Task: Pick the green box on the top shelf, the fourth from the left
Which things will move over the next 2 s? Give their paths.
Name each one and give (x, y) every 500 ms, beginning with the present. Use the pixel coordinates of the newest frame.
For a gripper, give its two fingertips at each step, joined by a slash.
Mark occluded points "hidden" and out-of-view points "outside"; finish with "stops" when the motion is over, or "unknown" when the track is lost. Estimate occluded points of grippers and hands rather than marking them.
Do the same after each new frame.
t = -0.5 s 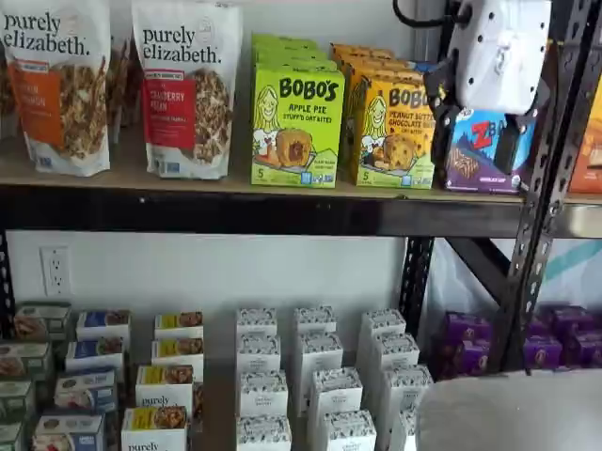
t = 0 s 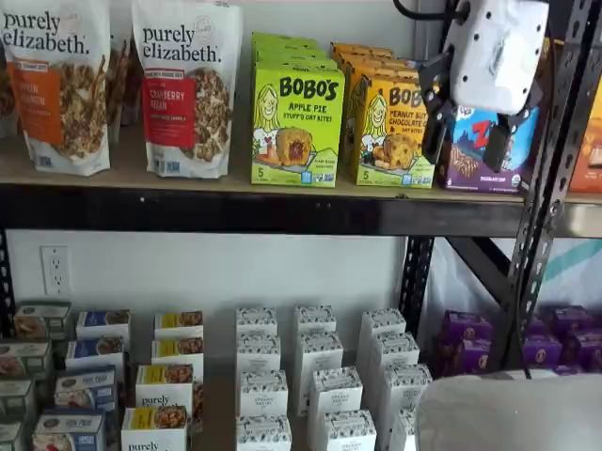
robot gripper: (431, 163)/(493, 172) (409, 154)/(469, 163) (383, 139)/(443, 150) (361, 121)/(420, 132) (349, 110)/(407, 121)

